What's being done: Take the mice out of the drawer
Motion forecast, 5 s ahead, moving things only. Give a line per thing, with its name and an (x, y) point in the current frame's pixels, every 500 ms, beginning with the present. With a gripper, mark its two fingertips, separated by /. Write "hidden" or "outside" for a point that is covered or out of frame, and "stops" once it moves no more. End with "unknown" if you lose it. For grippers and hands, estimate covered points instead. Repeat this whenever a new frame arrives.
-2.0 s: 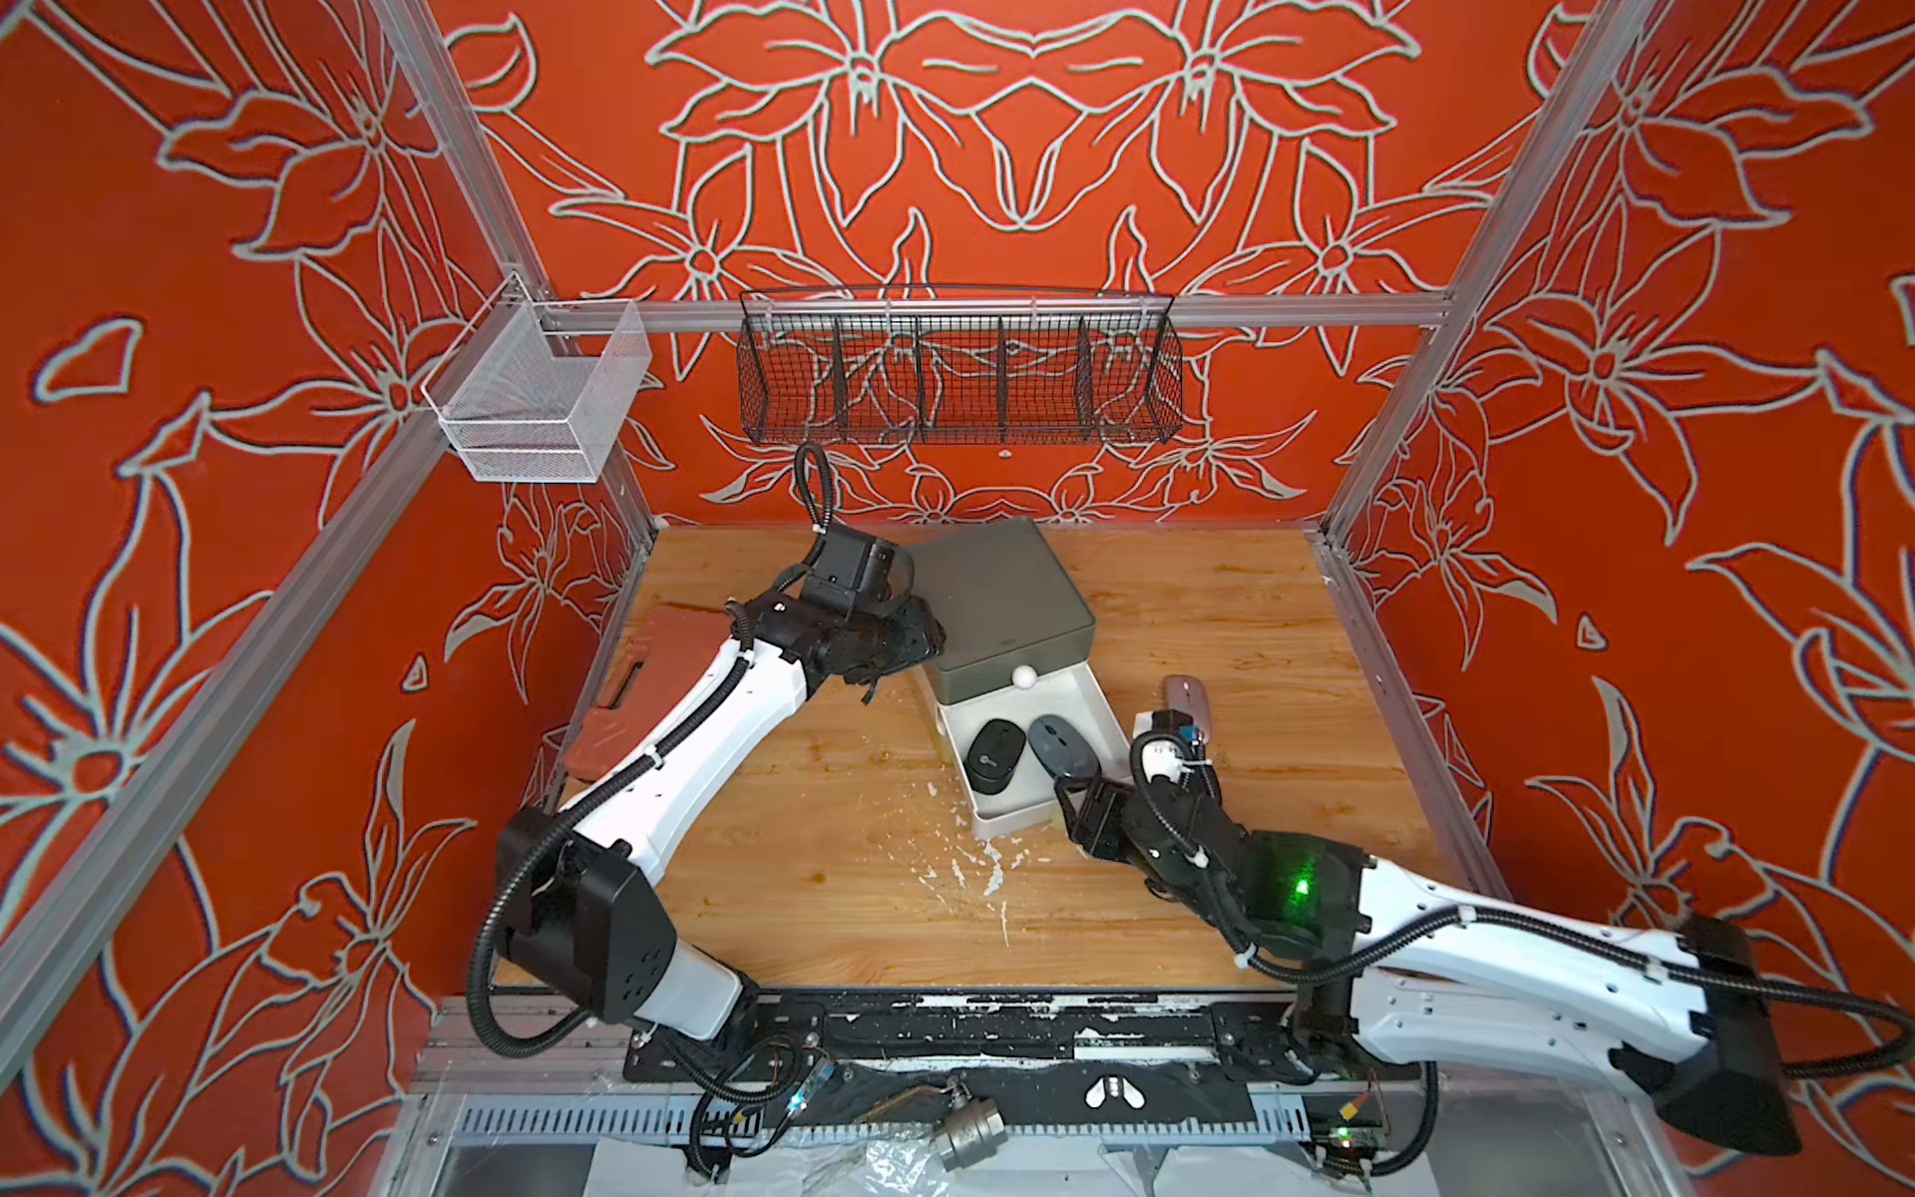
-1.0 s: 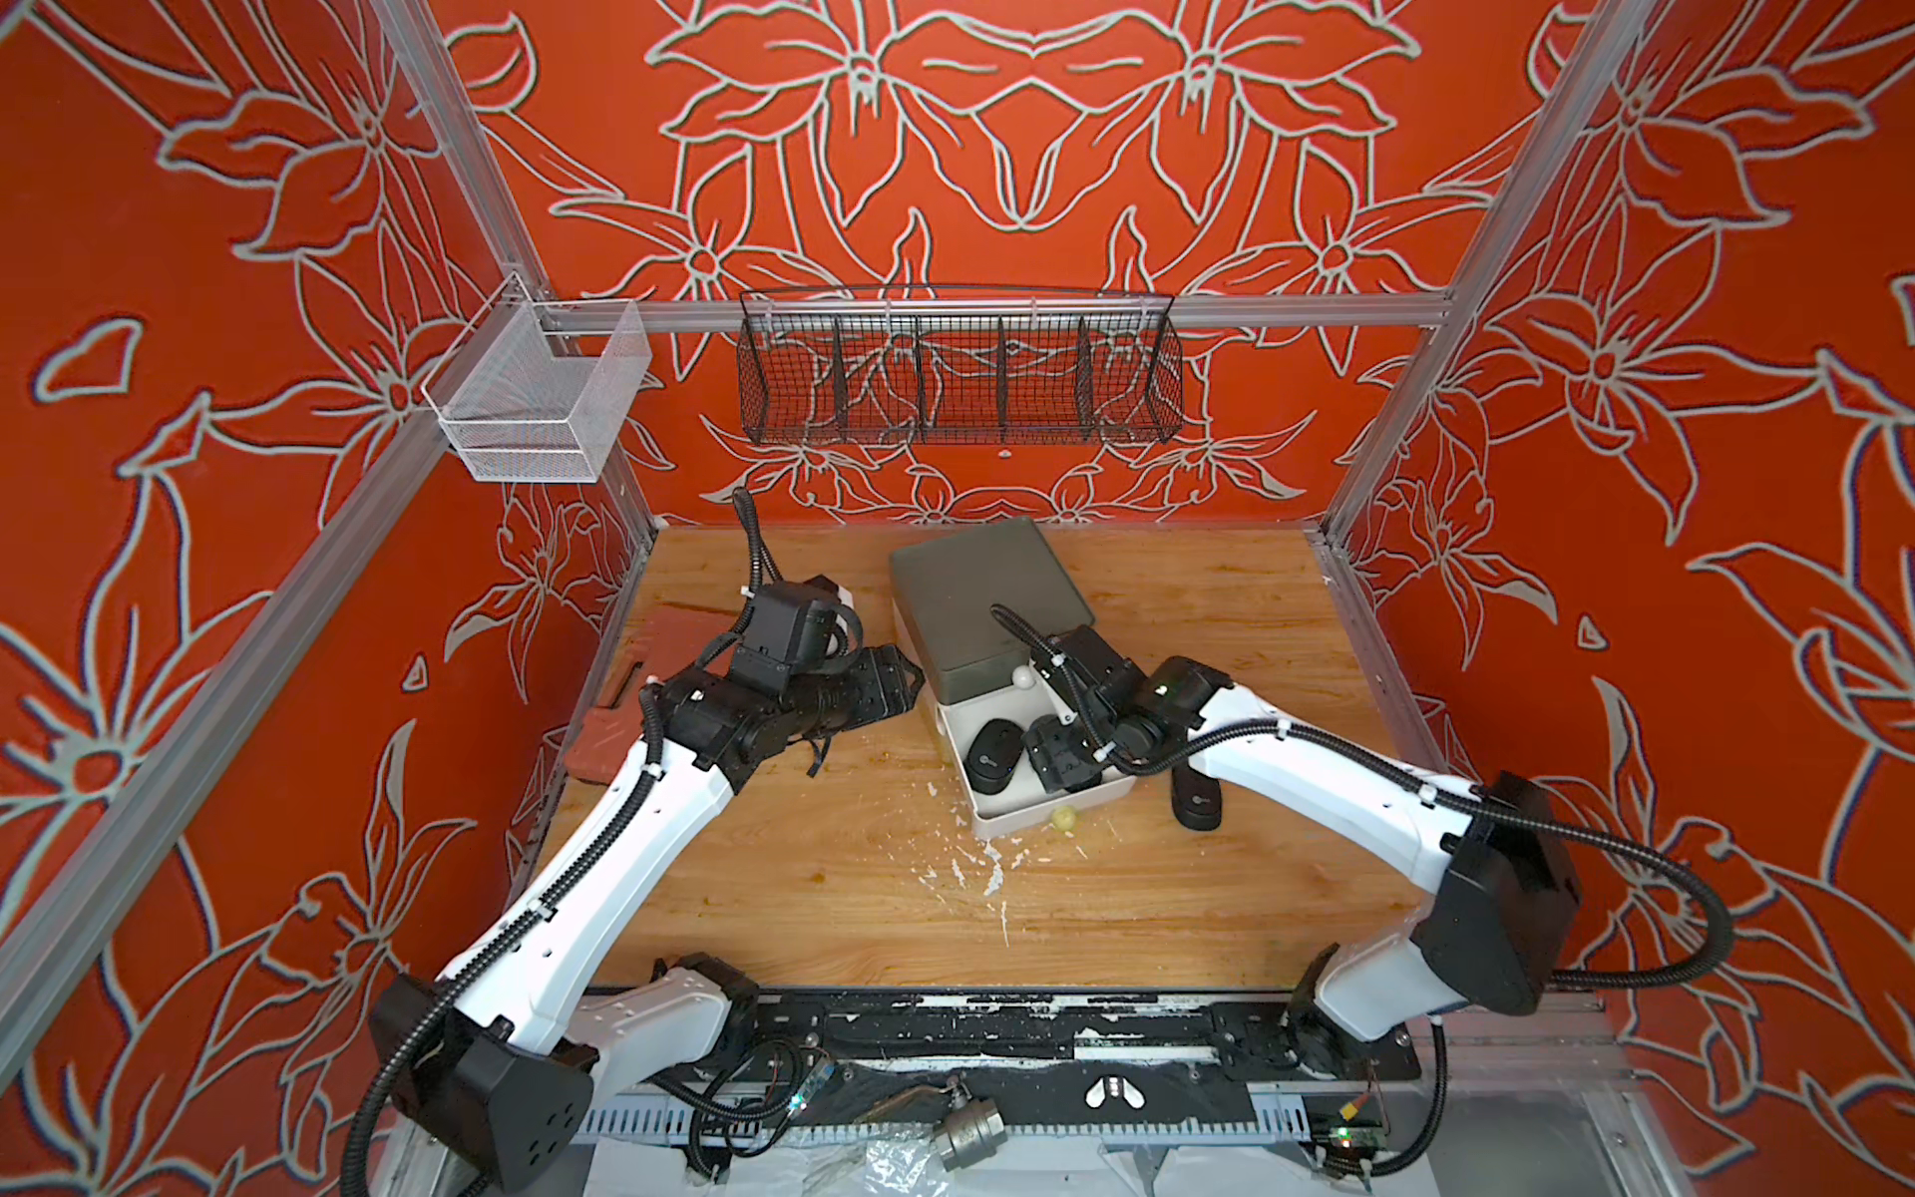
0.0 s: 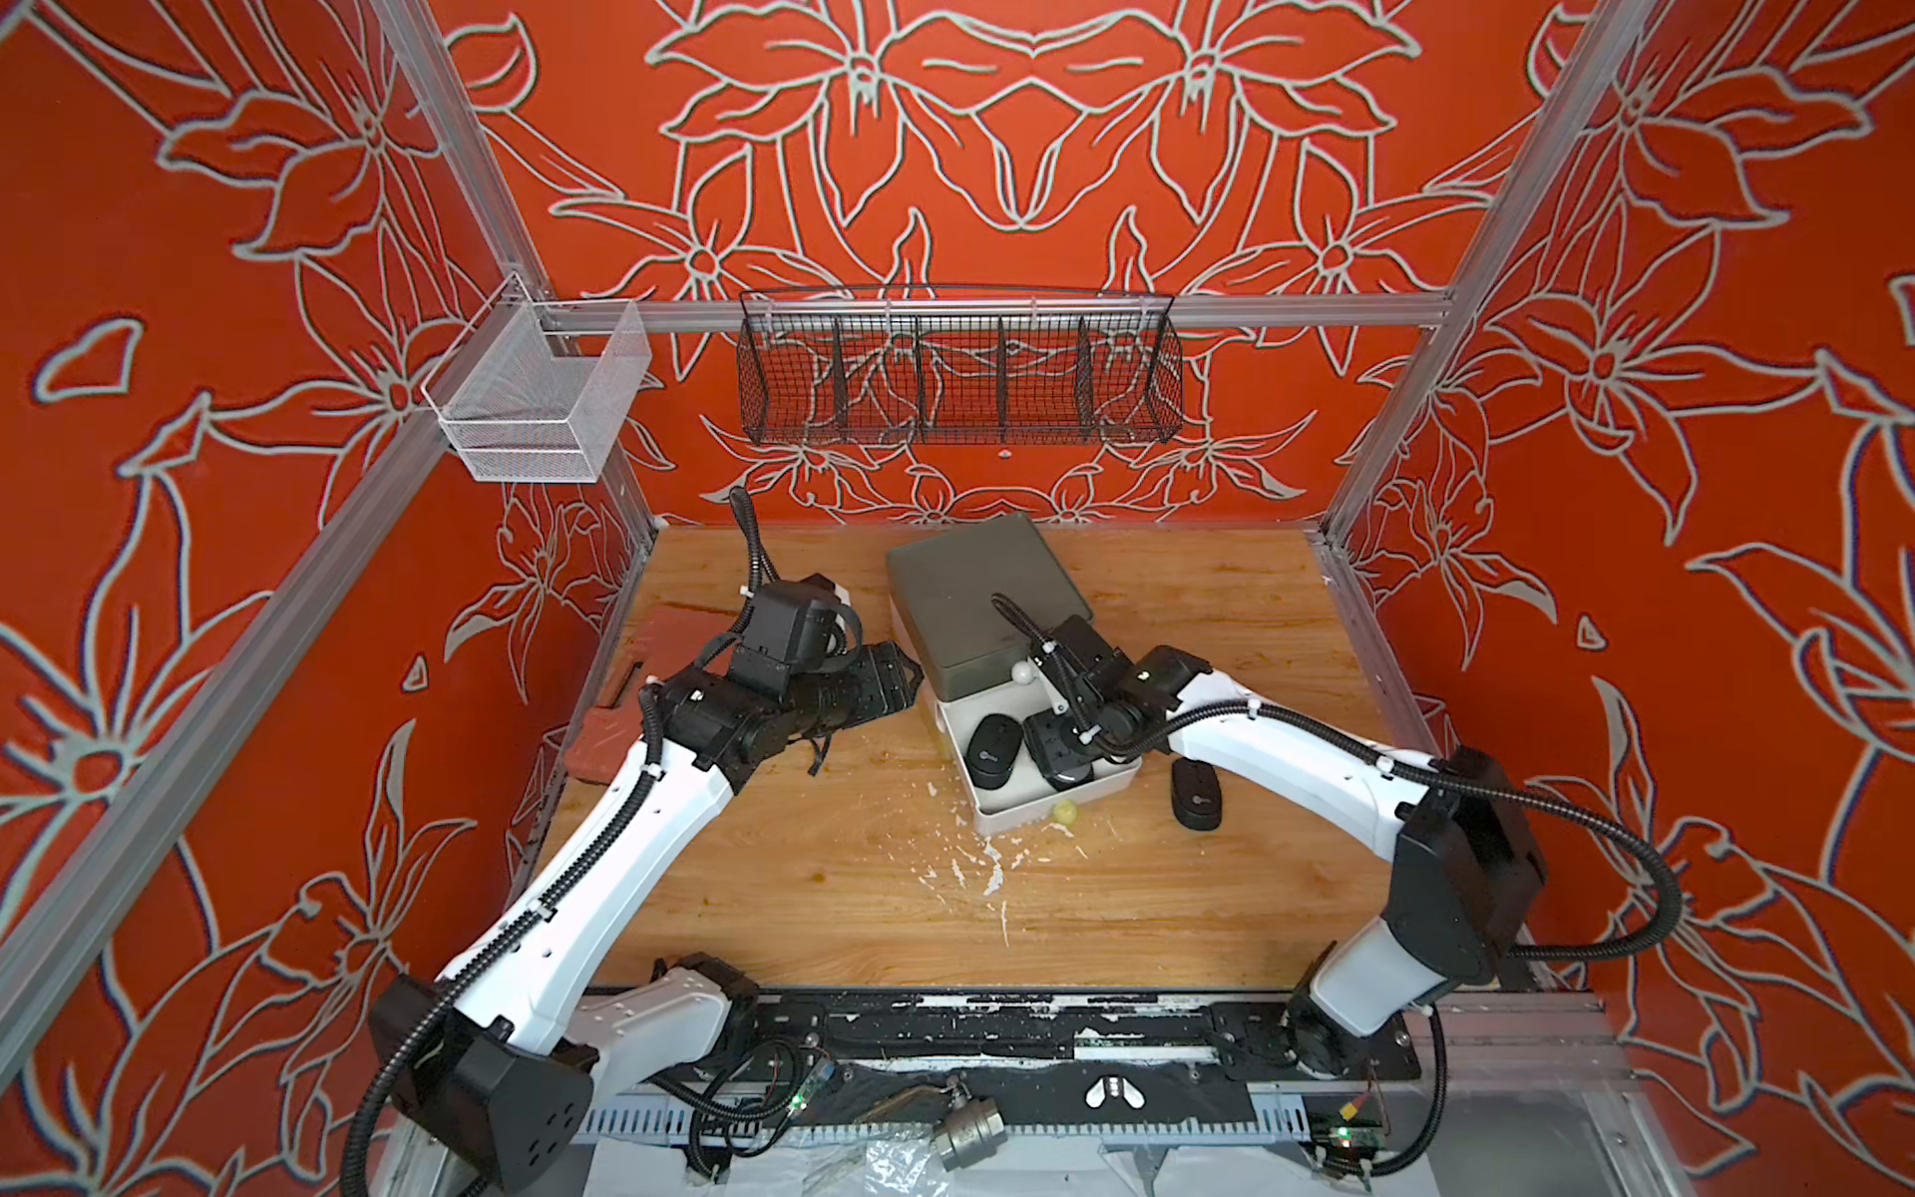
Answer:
dark grey mouse: (1059, 751) (1059, 751) (1059, 751) (1059, 751) (1056, 736) (1101, 739) (1188, 712) (1236, 703) stops
left gripper: (919, 697)/(913, 661) (919, 694)/(913, 658) (919, 694)/(913, 658) (919, 691)/(913, 655) (922, 685)/(916, 649) (928, 688)/(922, 649) (969, 697)/(967, 661) (975, 697)/(972, 662) (972, 700)/(966, 664) stops
right gripper: (1038, 769)/(1071, 733) (1035, 769)/(1072, 734) (1035, 768)/(1074, 736) (1035, 766)/(1074, 736) (1032, 745)/(1074, 721) (1074, 745)/(1116, 721) (1161, 715)/(1209, 700) (1212, 700)/(1260, 694) (1215, 697)/(1266, 694) (1220, 694)/(1274, 693) (1207, 682)/(1267, 684)

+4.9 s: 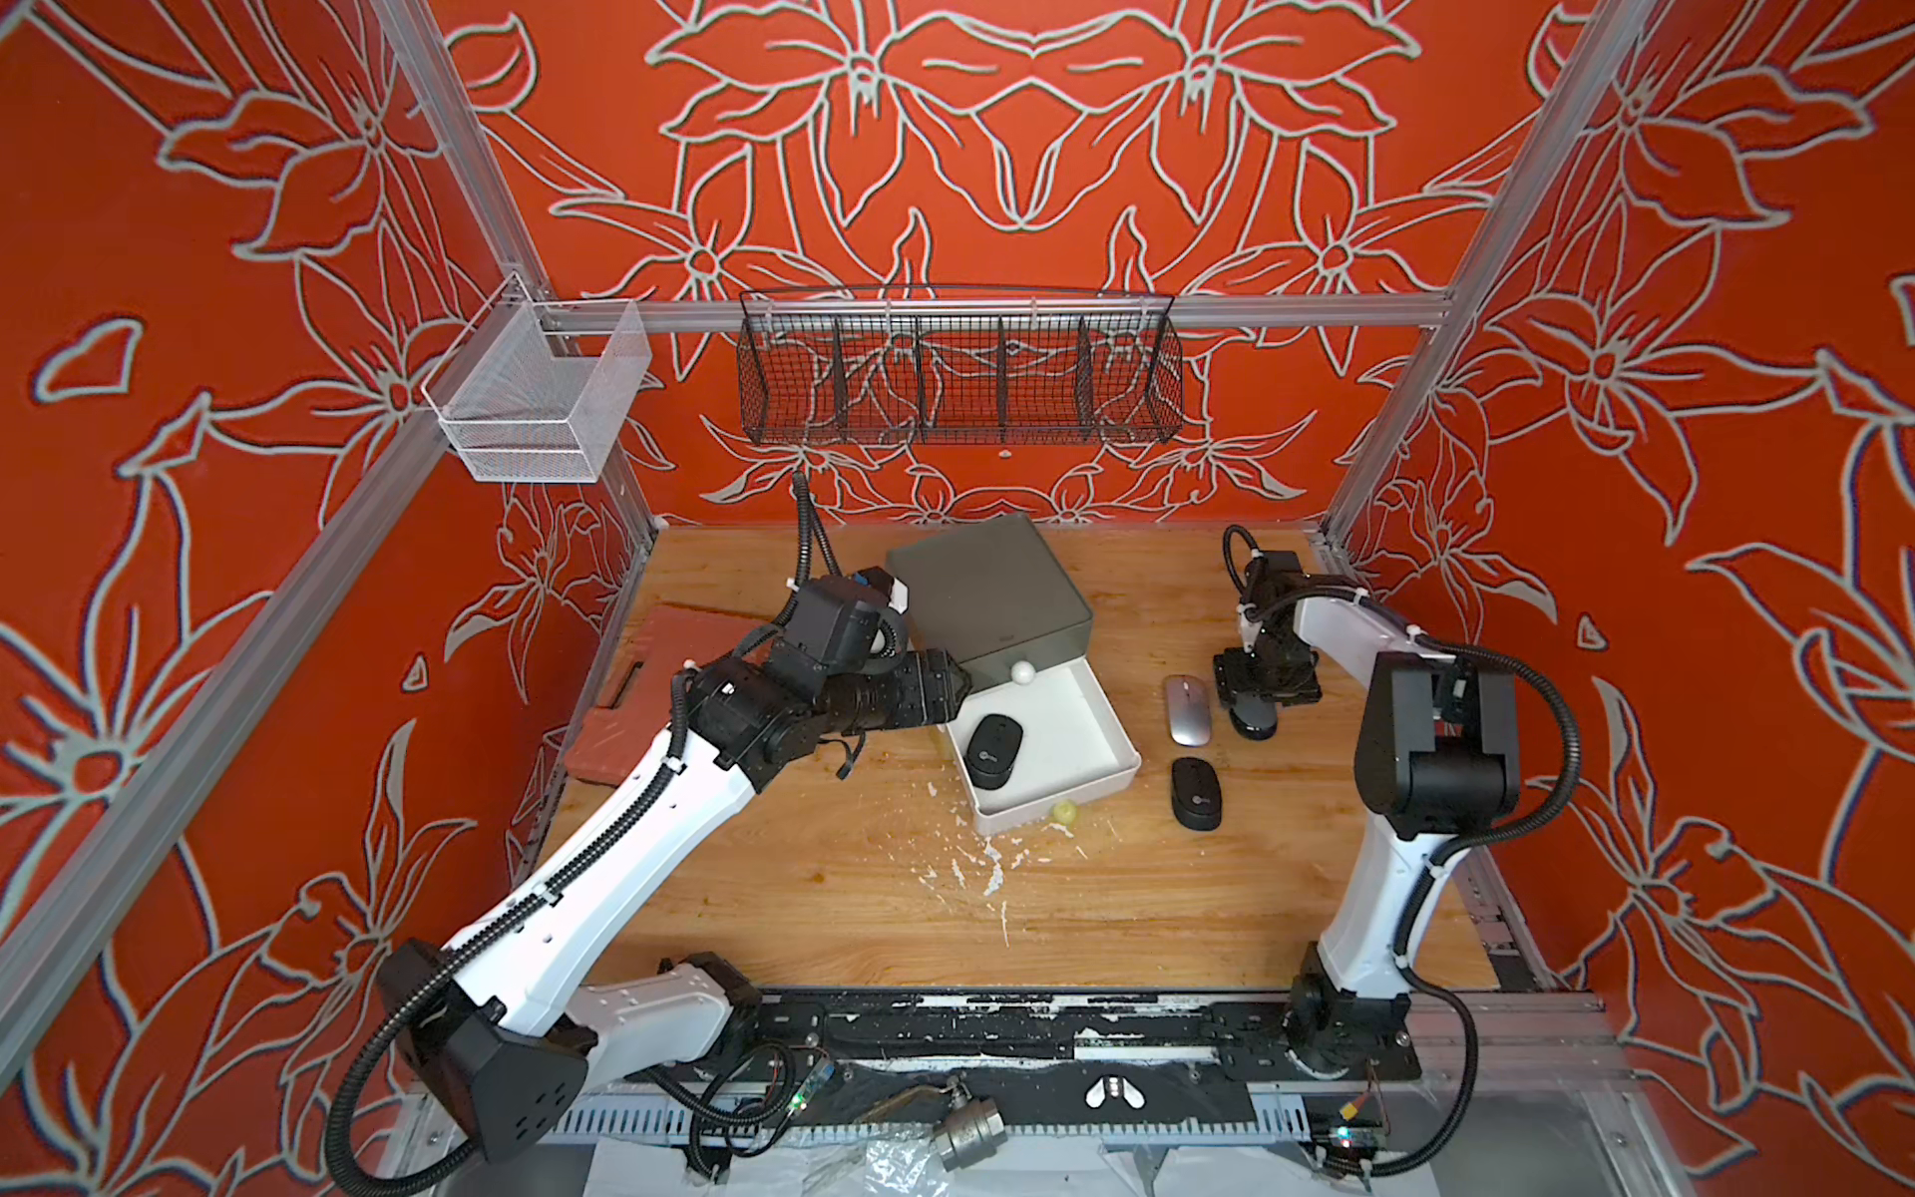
left gripper: (967, 703)/(961, 667) (949, 723)/(945, 685) (930, 747)/(926, 706) (914, 757)/(911, 715) (907, 757)/(905, 713) (911, 753)/(908, 708) (919, 745)/(916, 702) stops
right gripper: (1215, 679)/(1284, 688) (1174, 693)/(1203, 666) (1082, 751)/(1086, 707) (986, 789)/(990, 742) (971, 764)/(1009, 742) (970, 756)/(1014, 738) (976, 753)/(1017, 737) (981, 749)/(1020, 735) stops

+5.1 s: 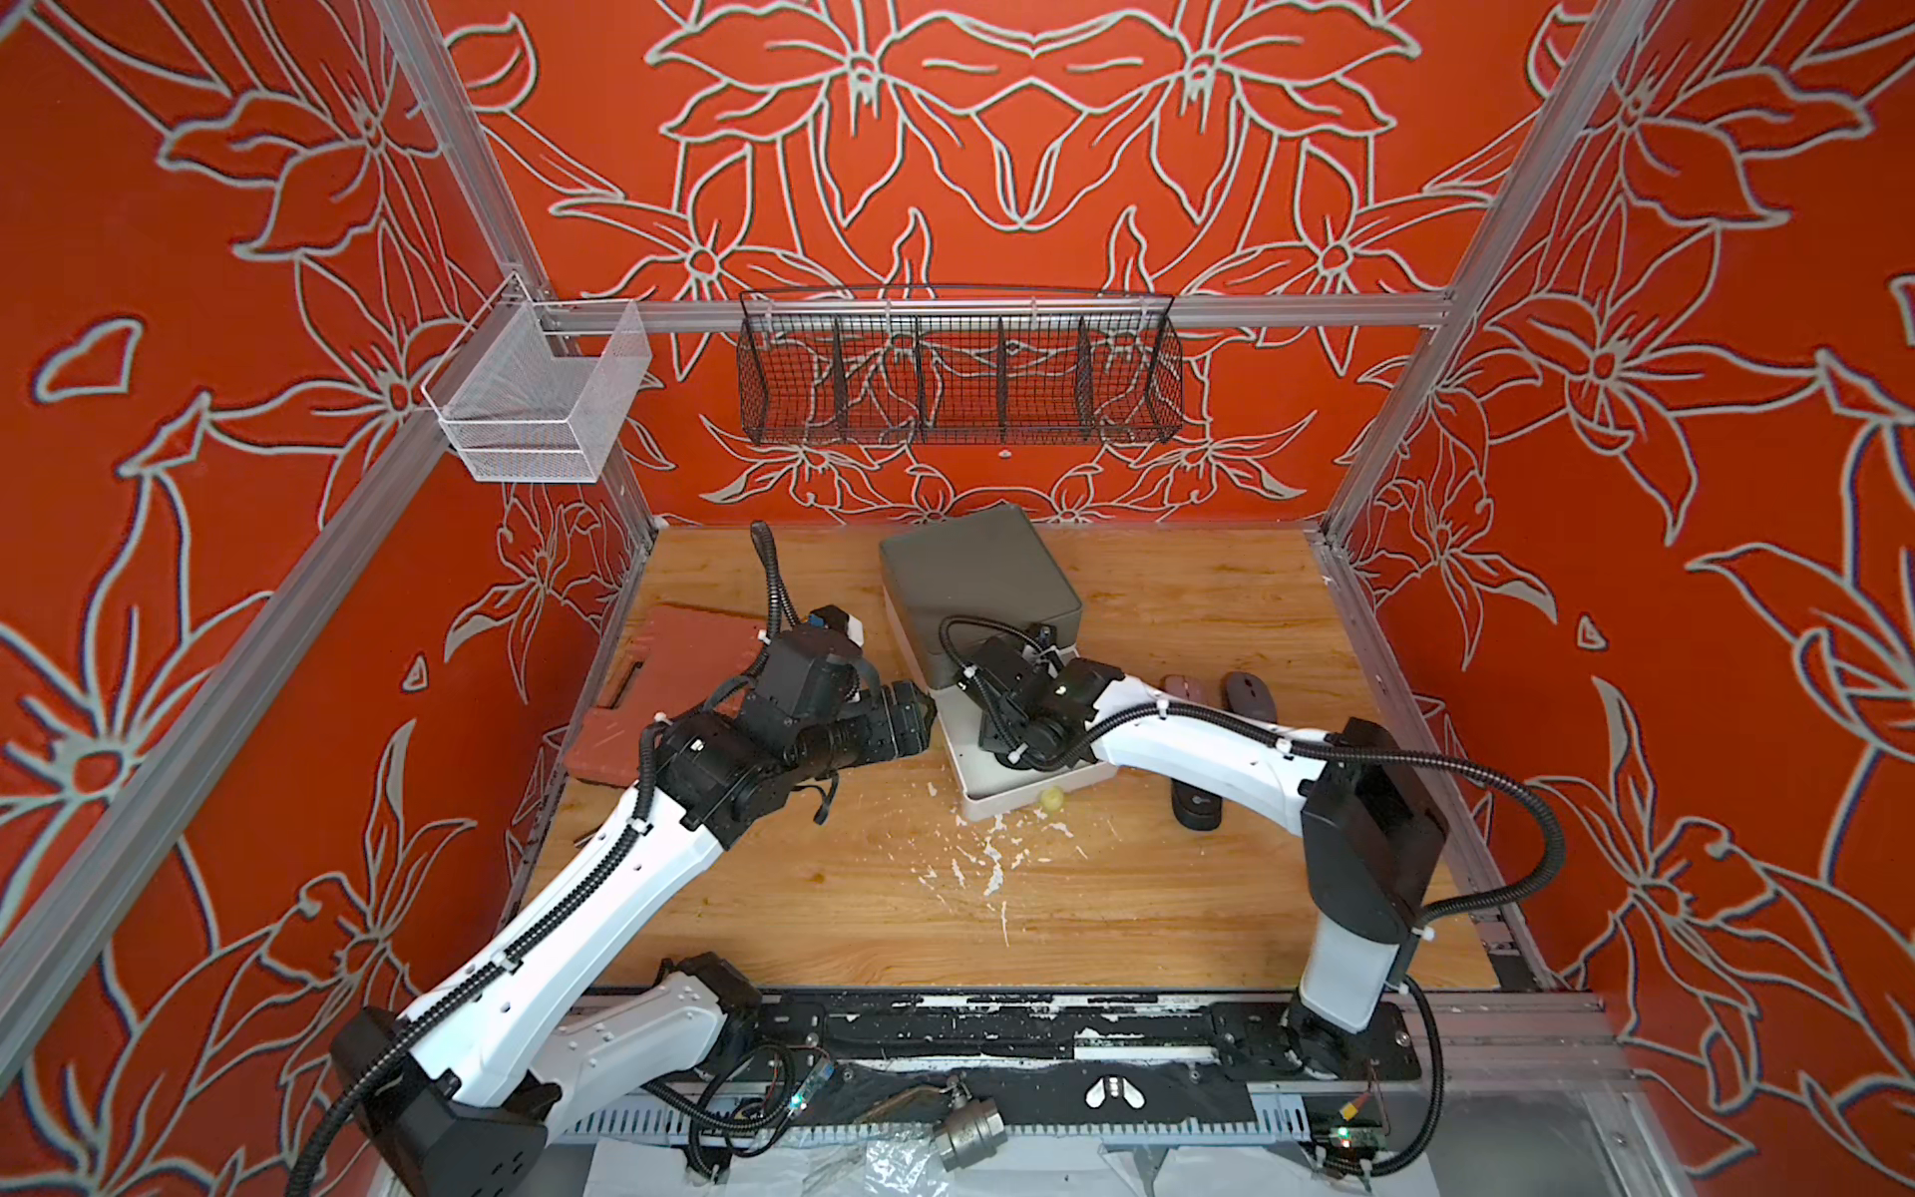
black mouse: (1002, 730) (1005, 729) (1028, 722) (1094, 713) (1201, 749) (1256, 773) (1261, 798) (1260, 805) (1260, 805) hidden hidden
left gripper: (930, 736)/(928, 694) (934, 733)/(930, 691) (934, 730)/(930, 688) (948, 722)/(945, 680) (974, 724)/(976, 685) (1003, 734)/(1006, 695) (1004, 736)/(1007, 695) (976, 708)/(977, 666) (938, 658)/(931, 618) (937, 638)/(926, 603) (943, 637)/(930, 604)
right gripper: (981, 736)/(1020, 724) (984, 735)/(1024, 723) (1004, 728)/(1049, 716) (1070, 719)/(1115, 707) (1178, 746)/(1223, 737) (1232, 765)/(1279, 764) (1244, 765)/(1299, 769) (1223, 741)/(1251, 714) (1171, 777)/(1191, 745) (1124, 795)/(1141, 765) (1096, 783)/(1111, 750)

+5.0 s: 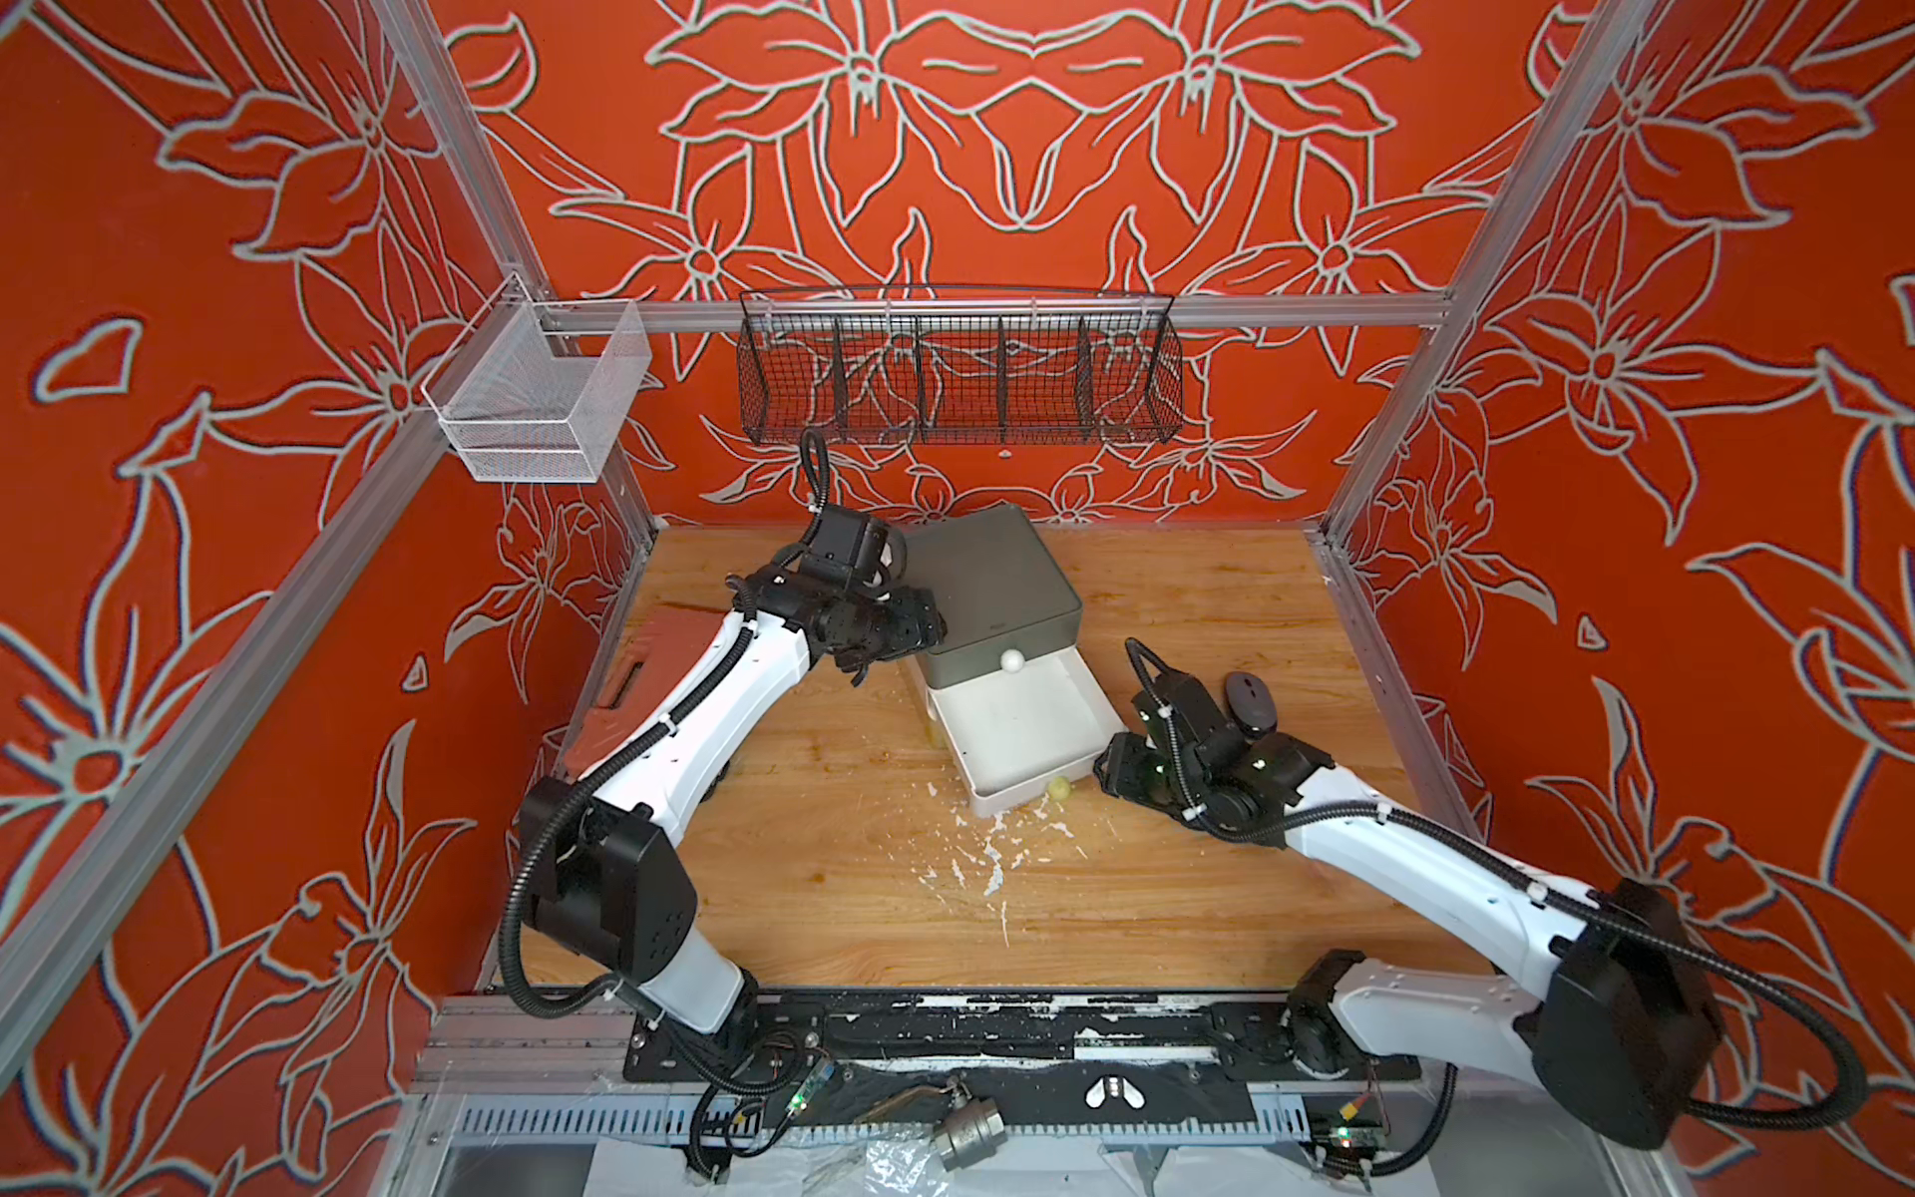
white drawer with yellow knob: (1023, 727) (1005, 685) (989, 655) (985, 643) (985, 643) (985, 643) (979, 643) stops
left gripper: (943, 637)/(930, 604) (953, 645)/(938, 612) (955, 648)/(943, 612) (958, 655)/(956, 616) (981, 676)/(1005, 638) (972, 674)/(1002, 638) (964, 676)/(997, 643) (954, 673)/(987, 640) (902, 621)/(930, 596) (874, 588)/(899, 572) (870, 583)/(898, 568)
right gripper: (1095, 781)/(1110, 748) (1061, 733)/(1076, 706) (1042, 702)/(1057, 675) (1040, 682)/(1053, 655) (1068, 672)/(1074, 642) (1064, 687)/(1070, 657) (1057, 694)/(1063, 664) (1026, 685)/(1038, 664) (1016, 688)/(1028, 669) (1007, 707)/(1018, 691) (1000, 716)/(1013, 701)

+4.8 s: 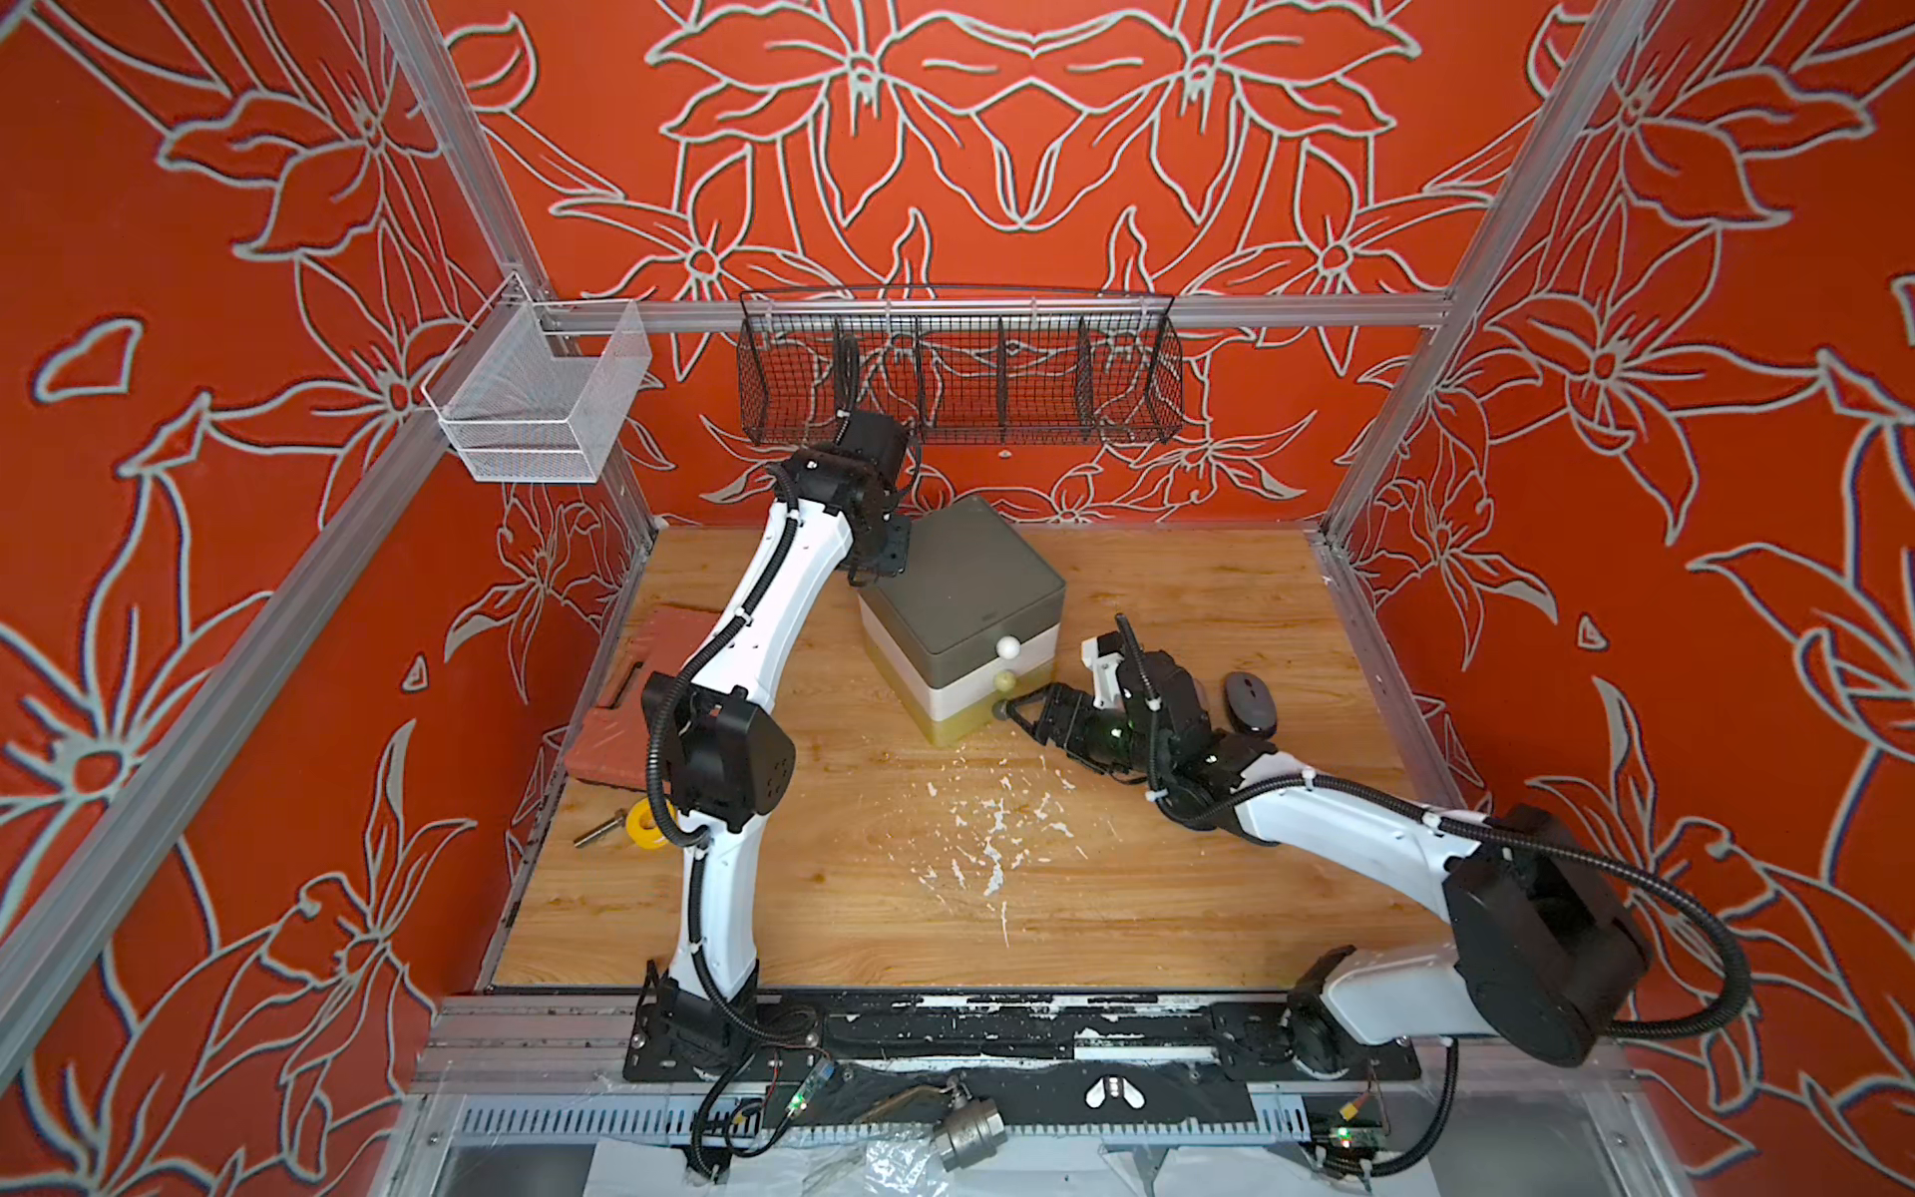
yellow drawer: (967, 670) (967, 670) (967, 669) (964, 665) (961, 661) (969, 672) (986, 697) (1003, 720) (1012, 731) stops
black mouse: hidden hidden hidden hidden hidden (952, 697) (961, 711) (976, 734) (985, 749) stops
black mouse: hidden hidden hidden hidden hidden (1005, 679) (1016, 695) (1033, 722) (1042, 737) stops
right gripper: (1002, 712)/(1014, 697) (997, 721)/(1011, 704) (994, 722)/(1008, 705) (991, 711)/(1006, 696) (987, 709)/(1002, 694) (995, 720)/(1010, 705) (1014, 747)/(1029, 732) (1033, 778)/(1048, 762) (1045, 797)/(1060, 779) (1050, 795)/(1062, 771) (1028, 783)/(1032, 742)

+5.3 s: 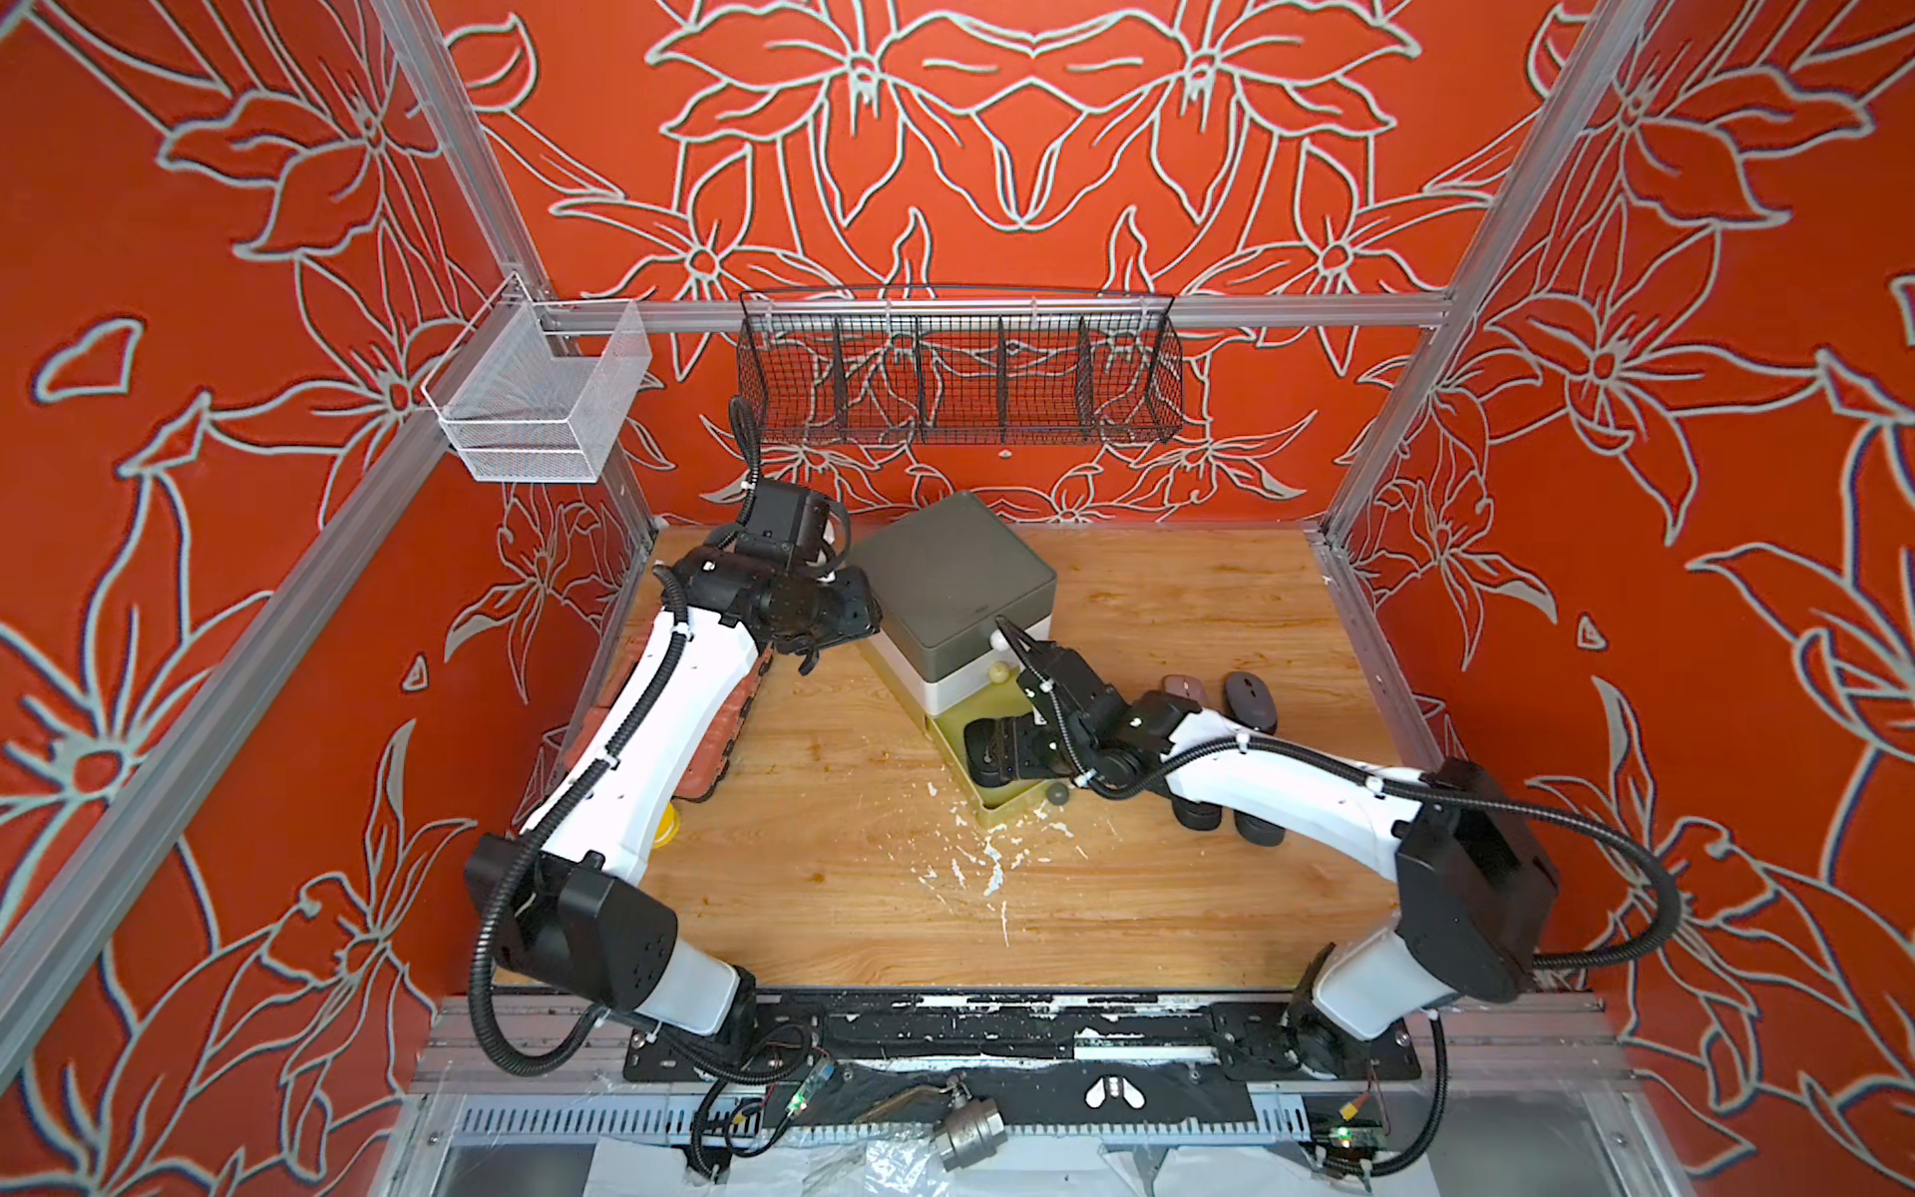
black mouse: (987, 751) (987, 751) (987, 751) (990, 752) (996, 754) (996, 754) (1009, 757) (1014, 758) (1018, 758) (1026, 753) (1035, 747)
right gripper: (996, 775)/(996, 724) (981, 776)/(991, 725) (973, 767)/(1001, 732) (971, 760)/(1011, 741) (976, 760)/(1017, 745) (976, 760)/(1017, 745) (988, 764)/(1030, 746) (992, 766)/(1035, 748) (994, 764)/(1039, 746) (1002, 757)/(1047, 742) (1011, 751)/(1056, 738)

